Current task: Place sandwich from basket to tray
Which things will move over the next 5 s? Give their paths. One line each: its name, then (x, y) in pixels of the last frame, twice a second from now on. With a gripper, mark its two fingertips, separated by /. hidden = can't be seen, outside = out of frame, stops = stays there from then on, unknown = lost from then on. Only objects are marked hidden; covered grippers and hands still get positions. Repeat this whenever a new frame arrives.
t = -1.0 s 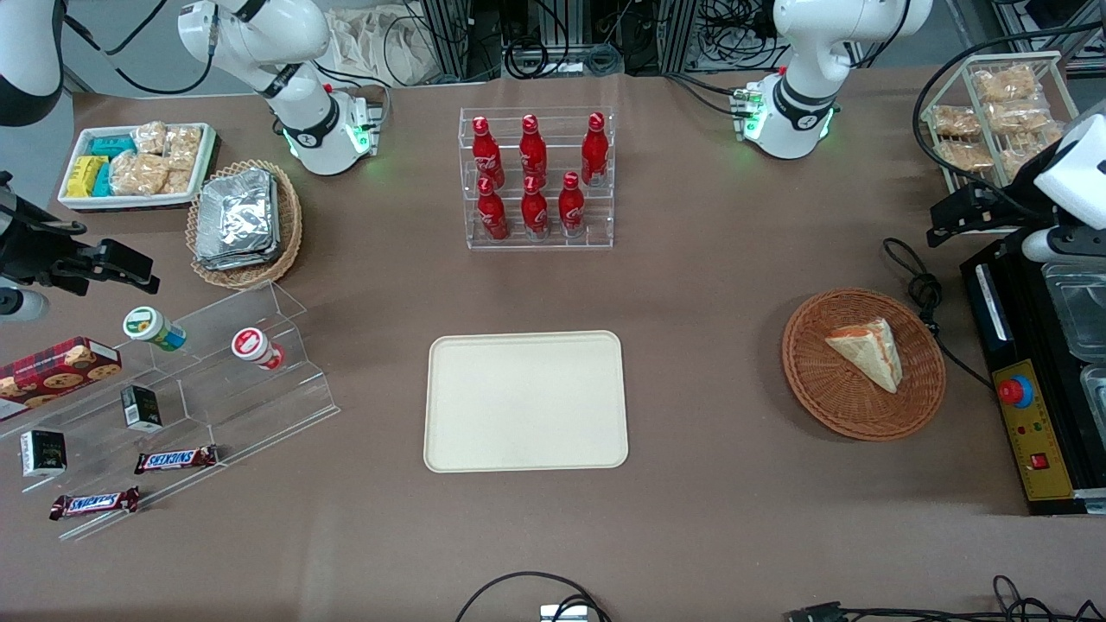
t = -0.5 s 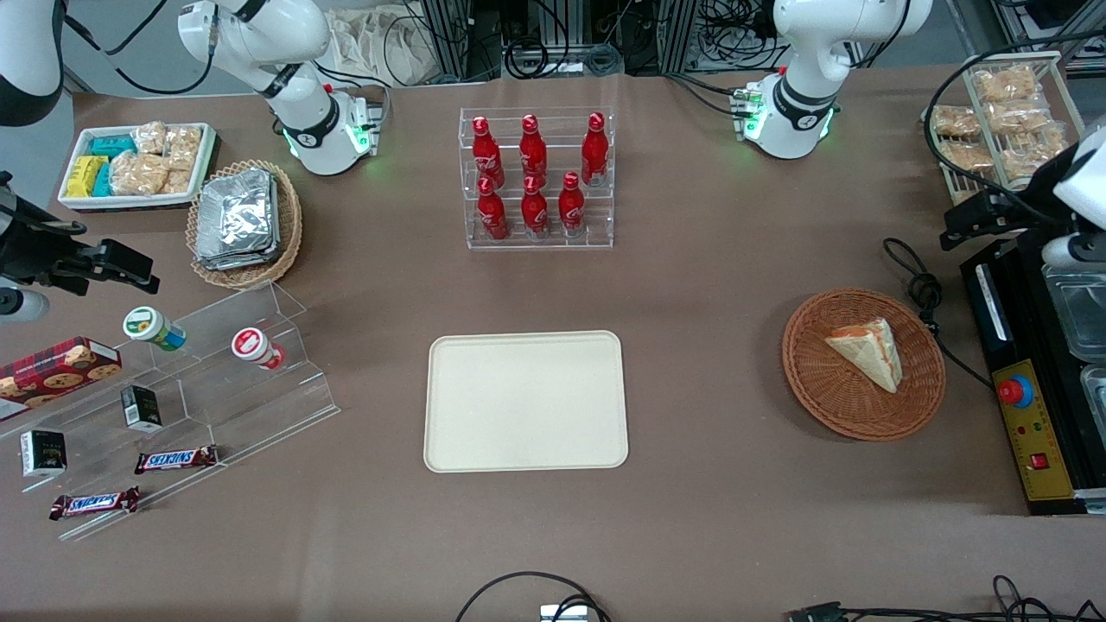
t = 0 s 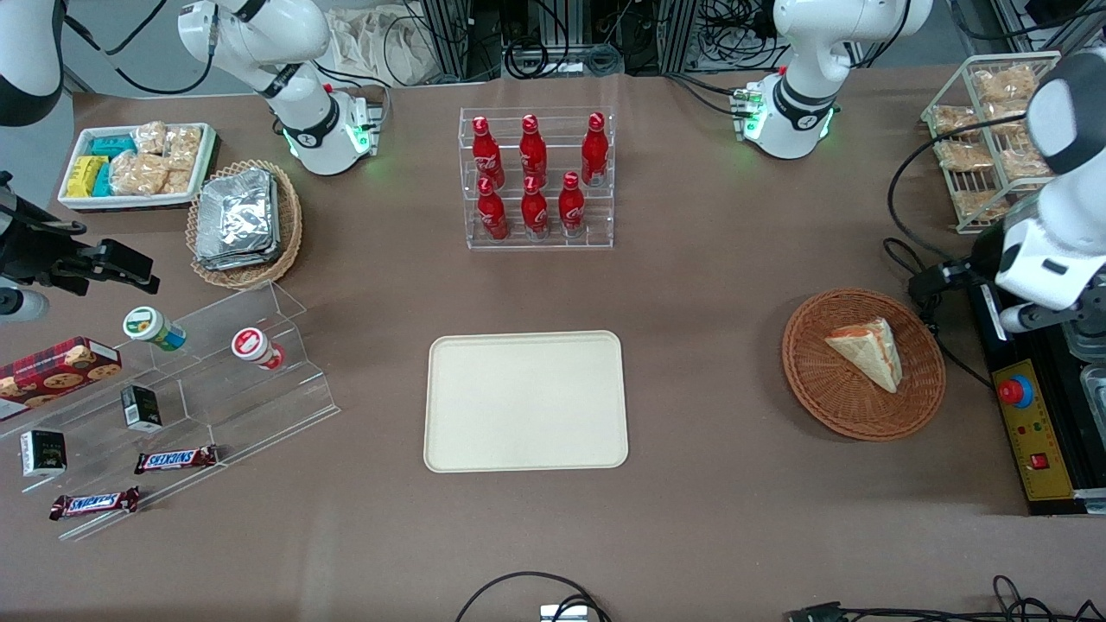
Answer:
triangular sandwich: (869, 352) (869, 352) (869, 352) (869, 353) (867, 358) (854, 355) (806, 341) (721, 351) (641, 376) (606, 389) (589, 397)
gripper: (914, 296)/(971, 280) (892, 326)/(934, 301) (870, 348)/(899, 317) (856, 363)/(881, 331) (856, 360)/(872, 340) (853, 348)/(861, 340) (802, 322)/(814, 317) (716, 324)/(730, 323) (627, 345)/(641, 345) (592, 375)/(605, 374) (582, 382)/(595, 382)

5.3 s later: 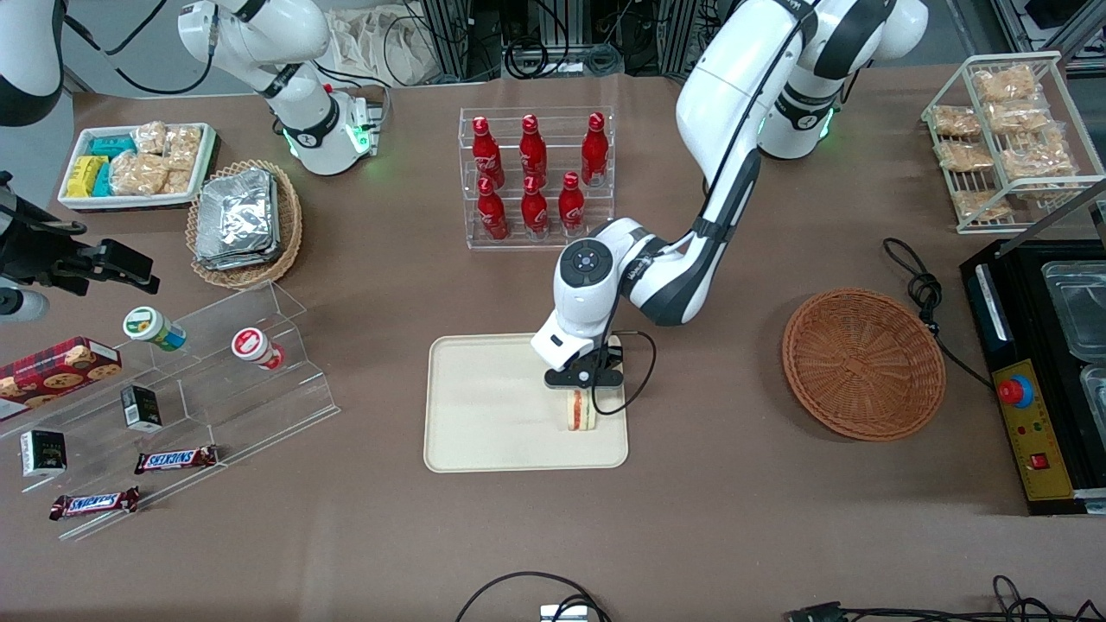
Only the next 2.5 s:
gripper: (575, 376)/(589, 377) (565, 375)/(601, 375) (553, 378)/(602, 375) (606, 375)/(661, 364) (722, 370)/(780, 347) (821, 355)/(884, 336)

